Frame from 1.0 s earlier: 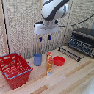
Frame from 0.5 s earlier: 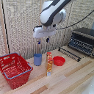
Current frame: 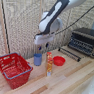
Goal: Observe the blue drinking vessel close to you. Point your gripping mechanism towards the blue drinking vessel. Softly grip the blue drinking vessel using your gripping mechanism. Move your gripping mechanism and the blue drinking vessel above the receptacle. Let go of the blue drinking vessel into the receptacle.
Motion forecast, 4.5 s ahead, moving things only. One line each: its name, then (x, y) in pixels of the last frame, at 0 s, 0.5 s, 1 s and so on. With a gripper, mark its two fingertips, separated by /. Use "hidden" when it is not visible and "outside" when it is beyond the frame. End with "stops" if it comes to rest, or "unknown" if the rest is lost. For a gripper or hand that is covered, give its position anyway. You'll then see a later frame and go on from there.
blue cup: (38, 60) (38, 60) (38, 60) (40, 60) (40, 56) (39, 46) (32, 42) (24, 41) (17, 49) (10, 57)
gripper: (47, 47)/(40, 49) (47, 54)/(41, 56) (47, 57)/(41, 59) (45, 58)/(42, 58) (44, 54)/(43, 54) (42, 45)/(42, 45) (36, 41)/(36, 41) (28, 39)/(28, 39) (19, 45)/(18, 45) (14, 55)/(13, 55)

